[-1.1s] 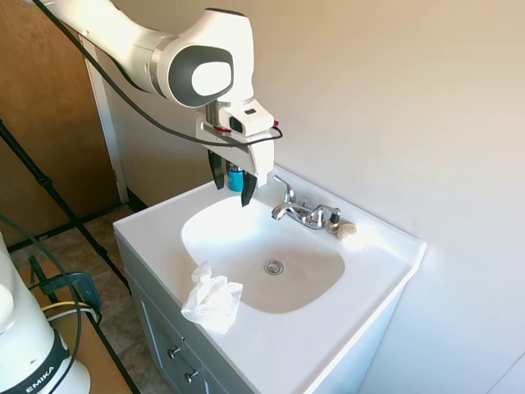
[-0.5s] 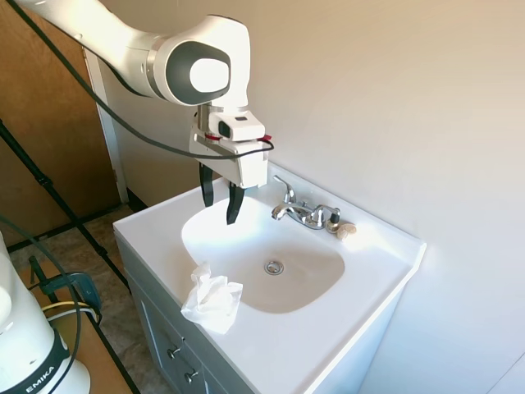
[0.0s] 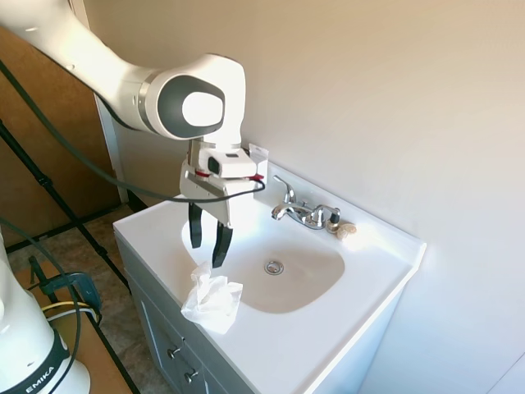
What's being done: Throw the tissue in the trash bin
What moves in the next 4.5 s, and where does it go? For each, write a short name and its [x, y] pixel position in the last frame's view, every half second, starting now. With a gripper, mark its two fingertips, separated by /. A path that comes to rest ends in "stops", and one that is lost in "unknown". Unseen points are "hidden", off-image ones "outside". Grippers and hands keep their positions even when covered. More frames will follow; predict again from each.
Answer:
crumpled white tissue: [212, 300] [212, 300] [212, 303] [214, 308] [205, 278] [194, 240] [183, 202] [163, 180] [152, 190] [151, 202]
gripper: [215, 267]/[196, 249] [219, 294]/[200, 273] [224, 306]/[205, 284] [224, 305]/[211, 289] [220, 299]/[215, 292] [215, 272]/[215, 272] [186, 187]/[186, 187] [163, 167]/[163, 167] [154, 183]/[154, 183] [154, 195]/[153, 194]

